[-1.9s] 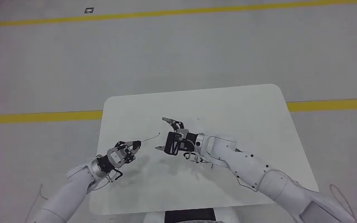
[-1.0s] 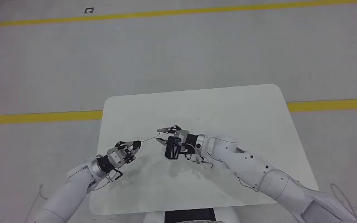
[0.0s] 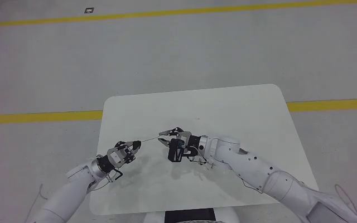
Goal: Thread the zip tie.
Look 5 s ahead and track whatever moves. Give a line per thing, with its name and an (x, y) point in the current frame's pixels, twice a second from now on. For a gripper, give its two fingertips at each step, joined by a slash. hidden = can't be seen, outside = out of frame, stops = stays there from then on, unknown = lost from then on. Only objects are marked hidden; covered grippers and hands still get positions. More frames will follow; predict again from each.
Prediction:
black zip tie: (149, 139) (149, 138) (151, 134) (154, 128) (158, 119) (159, 117) (168, 120) (170, 127) (170, 134) (164, 143) (158, 152)
robot's left gripper: (141, 142)/(141, 142) (141, 142)/(141, 142) (146, 153)/(133, 132) (147, 160)/(128, 129) (147, 160)/(128, 129) (147, 160)/(128, 129) (144, 163)/(133, 135) (139, 164)/(133, 140) (141, 164)/(132, 147) (145, 156)/(135, 142) (149, 157)/(139, 143)
robot's right gripper: (158, 139)/(160, 132) (159, 136)/(159, 135) (159, 138)/(160, 137) (161, 135)/(161, 135) (164, 126)/(165, 125) (165, 126)/(165, 126) (172, 126)/(172, 126) (176, 129)/(176, 130) (180, 136)/(180, 137) (172, 147)/(171, 147) (168, 149)/(168, 149)

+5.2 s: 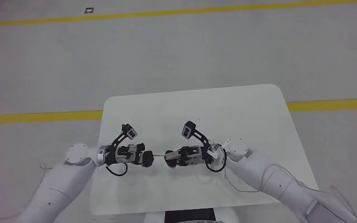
black zip tie: (155, 155) (154, 156) (153, 157) (151, 158) (150, 159) (152, 163) stops
robot's left gripper: (153, 160)/(143, 146) (158, 164)/(149, 152) (160, 167)/(152, 156) (159, 166)/(149, 154) (160, 169)/(151, 156) (161, 166)/(158, 161) (162, 166)/(160, 163) (161, 165)/(160, 164) stops
robot's right gripper: (165, 158)/(165, 158) (162, 164)/(162, 164) (160, 161)/(160, 161) (162, 160)/(162, 161) (160, 163)/(160, 163) (162, 167)/(162, 167) stops

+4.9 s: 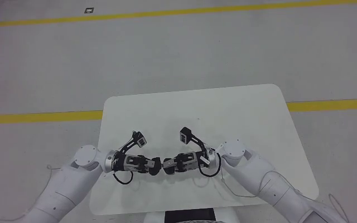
black zip tie: (152, 164) (151, 161) (148, 158) (139, 150) (134, 149) stops
robot's left gripper: (161, 166)/(161, 166) (159, 164)/(159, 164) (157, 161)/(157, 161) (149, 151)/(149, 151) (142, 150)/(142, 150) stops
robot's right gripper: (162, 166)/(162, 167) (169, 154)/(170, 166) (174, 149)/(174, 165) (174, 149)/(174, 165) (174, 149)/(174, 165) (172, 147)/(177, 160) (172, 173)/(195, 164) (176, 168)/(200, 158) (183, 169)/(207, 154) (187, 170)/(210, 151) (189, 168)/(212, 149)

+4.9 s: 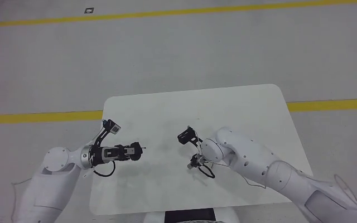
robot's right gripper: (187, 168)/(210, 150) (195, 163)/(210, 151) (203, 159)/(207, 156) (201, 161)/(208, 155) (201, 159)/(208, 154) (202, 159)/(210, 153) (203, 157)/(208, 154) (201, 158)/(213, 151) (203, 156)/(213, 151) (202, 154)/(212, 149) (206, 151)/(206, 151)

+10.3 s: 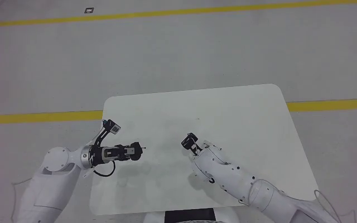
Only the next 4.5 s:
robot's right gripper: (209, 152)/(209, 151) (211, 150)/(212, 150) (208, 152)/(208, 152) (208, 151)/(208, 151) (203, 156)/(209, 152) stops

